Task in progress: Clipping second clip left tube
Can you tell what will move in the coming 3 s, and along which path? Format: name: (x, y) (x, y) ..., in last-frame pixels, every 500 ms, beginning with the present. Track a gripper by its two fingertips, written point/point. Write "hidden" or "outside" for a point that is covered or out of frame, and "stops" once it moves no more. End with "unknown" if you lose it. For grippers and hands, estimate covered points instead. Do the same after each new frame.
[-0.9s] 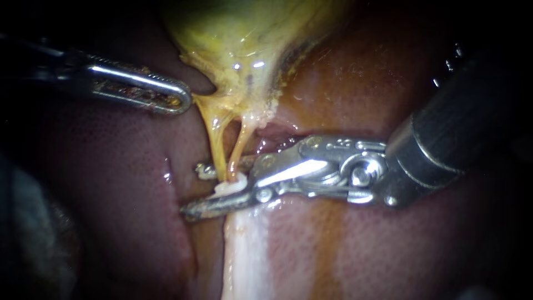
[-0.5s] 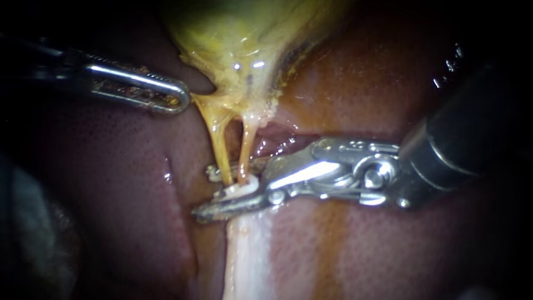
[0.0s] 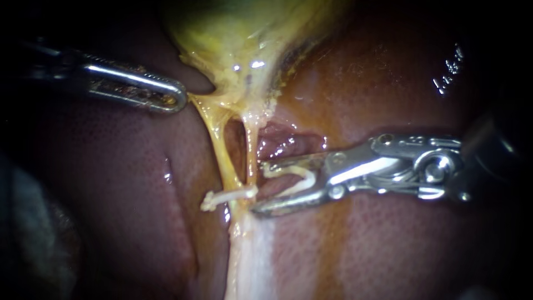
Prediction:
white surgical clip: (288, 184) (296, 177) (281, 182) (265, 188) (249, 192) (233, 196) (220, 199)
right gripper: (262, 167)/(252, 209) (267, 159)/(257, 202) (253, 164)/(242, 209) (239, 170)/(227, 215) (222, 174)/(211, 219) (204, 178)/(194, 223) (190, 181)/(181, 227)

